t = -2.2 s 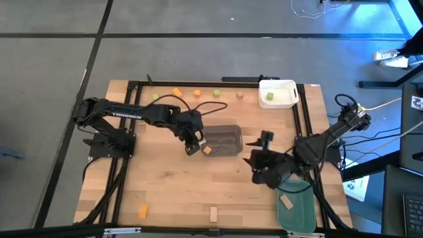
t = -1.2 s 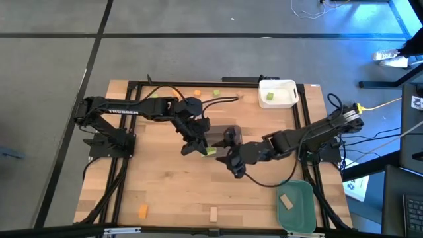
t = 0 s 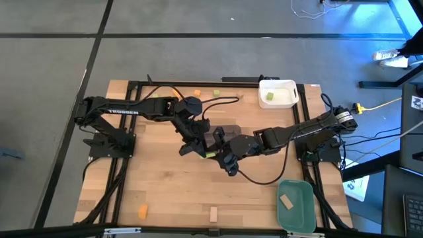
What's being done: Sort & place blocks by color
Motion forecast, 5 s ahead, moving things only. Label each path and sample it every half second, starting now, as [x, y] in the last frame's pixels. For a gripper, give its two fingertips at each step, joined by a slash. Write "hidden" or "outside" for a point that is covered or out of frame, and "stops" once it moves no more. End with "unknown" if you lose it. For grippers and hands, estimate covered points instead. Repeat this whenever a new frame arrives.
green rectangular block: [209, 155] [209, 154] [223, 129] hidden hidden [278, 99] [279, 101] [280, 102] hidden hidden hidden
robot's left gripper: [208, 153]/[206, 156] [208, 151]/[207, 155] [209, 136]/[207, 141] [209, 124]/[209, 130] [208, 125]/[208, 130] [207, 123]/[208, 129] [207, 123]/[207, 129] [187, 129]/[190, 133] [187, 137]/[190, 142] [188, 141]/[191, 146] [188, 143]/[192, 148]
robot's right gripper: [207, 156]/[205, 151] [206, 155]/[205, 153] [218, 132]/[218, 129] [262, 99]/[264, 98] [277, 90]/[279, 89] [276, 97]/[278, 96] [274, 98]/[278, 95] [270, 87]/[274, 84] [264, 91]/[267, 87] [262, 95]/[265, 91] [262, 95]/[265, 91]

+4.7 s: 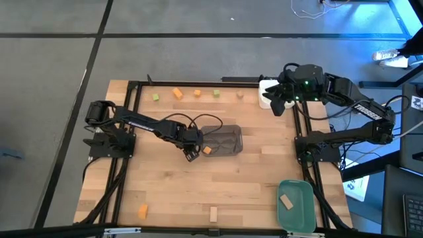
robot's left gripper: [189, 143]/[192, 148] [188, 144]/[191, 149] [187, 148]/[189, 152] [191, 141]/[193, 145] [197, 142]/[198, 146] [197, 145]/[197, 149] [197, 145]/[197, 149] [197, 145]/[197, 149] [197, 148]/[197, 151] stops
robot's right gripper: [262, 95]/[265, 91] [262, 95]/[265, 91] [262, 95]/[265, 91] [257, 105]/[258, 100] [236, 131]/[234, 126] [216, 133]/[214, 127] [214, 133]/[214, 132] [209, 139]/[206, 131] [208, 151]/[203, 142] [204, 151]/[199, 142] [201, 152]/[197, 143]

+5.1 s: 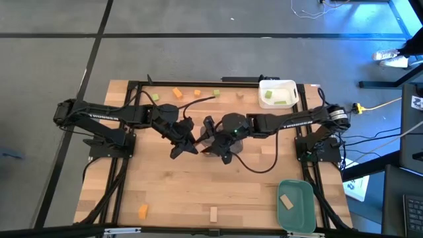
plain wooden block: [199, 147] [200, 147] [199, 145] [206, 136] [229, 132] hidden hidden hidden hidden hidden hidden
robot's left gripper: [199, 148]/[198, 152] [199, 148]/[198, 152] [196, 146]/[196, 153] [190, 134]/[191, 141] [189, 129]/[189, 138] stops
robot's right gripper: [200, 152]/[196, 143] [200, 151]/[196, 145] [200, 149]/[197, 143] [206, 136]/[206, 130] [242, 138]/[245, 132] [268, 175]/[272, 170] [301, 205]/[305, 200] [301, 210]/[304, 204] [299, 207]/[302, 201] [299, 204]/[302, 197] [296, 205]/[302, 195]

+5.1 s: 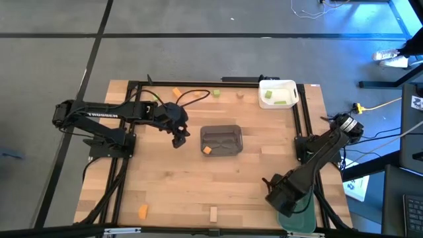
orange rectangular block: [143, 211] [143, 211] [143, 211] hidden hidden hidden hidden hidden hidden [194, 150] [214, 135]
robot's left gripper: [188, 127]/[190, 134] [174, 149]/[177, 155] [150, 179]/[157, 183] [132, 198]/[140, 202] [138, 208]/[145, 212] [140, 208]/[147, 212] [142, 211]/[149, 215] [146, 210]/[149, 212] [166, 181]/[169, 185] [202, 143]/[204, 146] [212, 136]/[215, 139]
robot's right gripper: [291, 202]/[297, 192] [263, 178]/[269, 167] [258, 167]/[264, 155] [250, 170]/[255, 157] [242, 177]/[245, 162] [240, 177]/[244, 162] [241, 177]/[244, 162] [241, 177]/[244, 162] [240, 173]/[243, 158] [240, 149]/[247, 137] [238, 139]/[246, 127]

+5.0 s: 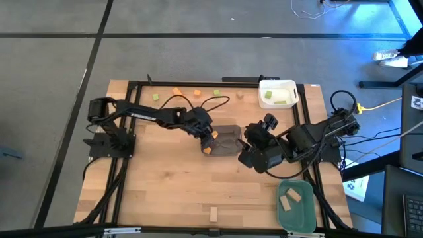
robot's left gripper: [212, 136]/[215, 139] [211, 136]/[214, 140] [218, 143]/[219, 147] [196, 125]/[200, 129] [180, 100]/[185, 102] [177, 90]/[181, 94] [180, 89]/[178, 94] [179, 91]/[176, 96] [180, 89]/[177, 94] [182, 91]/[178, 95] [182, 93]/[179, 98]
robot's right gripper: [238, 139]/[246, 127] [239, 138]/[246, 126] [239, 143]/[246, 131] [234, 140]/[241, 129] [232, 121]/[238, 110] [233, 101]/[241, 92] [234, 94]/[242, 86] [235, 92]/[243, 83] stops

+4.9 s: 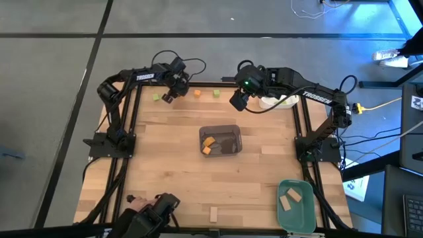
orange rectangular block: hidden hidden hidden hidden [184, 97] hidden hidden hidden [183, 114] stops
robot's left gripper: [182, 93]/[179, 98] [183, 94]/[180, 98] [184, 97]/[182, 102] [184, 98]/[183, 103] [186, 106]/[185, 111] [188, 114]/[187, 119] [186, 114]/[186, 116] [184, 110]/[183, 112] stops
robot's right gripper: [236, 92]/[243, 83] [236, 92]/[243, 83] [236, 90]/[244, 81] [236, 91]/[244, 81] [236, 91]/[244, 81] [236, 91]/[244, 81] [236, 91]/[244, 81] [236, 91]/[244, 81] [235, 95]/[241, 85] [233, 102]/[238, 91] [233, 102]/[238, 91]

